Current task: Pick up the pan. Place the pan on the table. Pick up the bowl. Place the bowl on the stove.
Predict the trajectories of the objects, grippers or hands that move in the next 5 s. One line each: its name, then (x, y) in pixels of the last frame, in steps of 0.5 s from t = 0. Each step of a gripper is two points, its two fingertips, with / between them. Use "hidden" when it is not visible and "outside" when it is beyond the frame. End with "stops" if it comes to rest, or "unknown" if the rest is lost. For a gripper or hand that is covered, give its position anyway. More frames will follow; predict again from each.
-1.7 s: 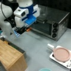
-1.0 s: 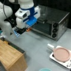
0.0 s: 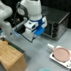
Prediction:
gripper: (35, 38)/(41, 33) (37, 41)/(44, 36) (39, 43)/(46, 38) (42, 46)/(48, 41) (43, 46)/(50, 42) (45, 50)/(51, 45) (47, 51)/(53, 46) (48, 51)/(53, 46) (48, 51)/(53, 46) (50, 49)/(52, 47) (50, 48)/(51, 47)

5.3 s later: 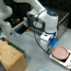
pink pan with white handle: (59, 51) (54, 48) (49, 46) (44, 44) (42, 44) (41, 46) (41, 48) (42, 50) (42, 51) stops
gripper: (48, 46)/(49, 45) (43, 43)/(45, 42) (37, 42)/(38, 41) (34, 40)/(35, 38) (32, 39)/(33, 38) (31, 42)/(33, 41) (33, 45)/(34, 43) (33, 46)/(34, 45) (32, 47)/(35, 44) (31, 48)/(36, 43) (31, 47)/(36, 41)

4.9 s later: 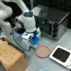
gripper: (31, 47)/(36, 42) (31, 45)/(36, 40) (30, 46)/(37, 41) (30, 49)/(37, 43) (33, 50)/(40, 44) (35, 52)/(42, 46) (35, 57)/(42, 50) (36, 62)/(42, 54) outside/(40, 62) outside outside

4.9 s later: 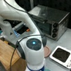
teal bowl with carrot: (45, 70) (45, 70) (45, 70) (45, 70) (45, 70) (46, 70) (46, 70) (46, 70) (46, 69) (49, 65) (55, 59)
gripper: outside outside outside outside outside outside outside outside outside outside (48, 64)/(48, 64)

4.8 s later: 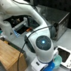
teal bowl with carrot: (53, 61) (58, 57) (62, 53) (64, 51) (64, 50) (64, 51) (63, 52) stops
gripper: (46, 66)/(46, 66) (50, 62)/(51, 61) (55, 56)/(56, 56) (58, 53)/(58, 53) (58, 54)/(58, 54) (56, 55)/(57, 55) (52, 59)/(57, 56) (49, 61)/(57, 56) (48, 58)/(56, 53) (49, 55)/(57, 50) (46, 49)/(53, 44)

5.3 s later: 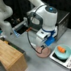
pink pan with white handle: (42, 51) (42, 51) (42, 51) (42, 51) (42, 51) (42, 51) (42, 51) (42, 51) (41, 50) (41, 49) (40, 49)
gripper: (43, 47)/(50, 42) (35, 45)/(42, 40) (30, 44)/(36, 39) (29, 45)/(35, 40) (30, 48)/(36, 43) (31, 49)/(37, 45) (32, 49)/(37, 45) (33, 48)/(36, 46) (33, 47)/(35, 46) (33, 46)/(34, 45) (32, 46)/(33, 45)

